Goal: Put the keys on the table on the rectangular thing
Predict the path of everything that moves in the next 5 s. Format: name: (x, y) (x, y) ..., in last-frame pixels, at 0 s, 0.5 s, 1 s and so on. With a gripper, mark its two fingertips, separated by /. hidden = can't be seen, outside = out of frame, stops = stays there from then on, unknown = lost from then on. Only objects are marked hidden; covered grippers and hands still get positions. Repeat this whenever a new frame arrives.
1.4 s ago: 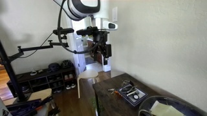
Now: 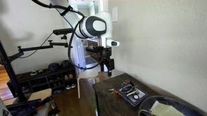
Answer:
gripper: (110, 76)/(103, 71) (111, 80)/(106, 74) (111, 84)/(110, 77) (110, 85)/(111, 78) (111, 86)/(112, 80) (112, 89)/(115, 82) (113, 91)/(117, 84) (113, 93)/(117, 88) (115, 92)/(116, 90) (115, 91)/(116, 91) (115, 88)/(116, 87)

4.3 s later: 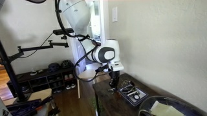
keys with orange keychain: (115, 91) (114, 90) (115, 87) (116, 84) (120, 81) (124, 78) (132, 80) (134, 84) (134, 87) (134, 90) (135, 92)
gripper: (116, 91)/(116, 91) (115, 90)/(116, 89) (115, 86)/(116, 85) (116, 80)/(116, 80) (118, 74)/(118, 74) (123, 73)/(123, 73) (131, 75)/(132, 75) (134, 79)/(134, 78) (134, 84)/(134, 83) (134, 86)/(135, 83) (130, 83)/(134, 77)

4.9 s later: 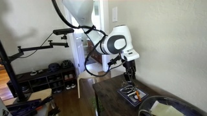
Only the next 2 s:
gripper: (132, 84)/(135, 79) (126, 80)/(130, 72) (121, 77)/(125, 70) (117, 74)/(120, 67) (109, 69)/(112, 64)

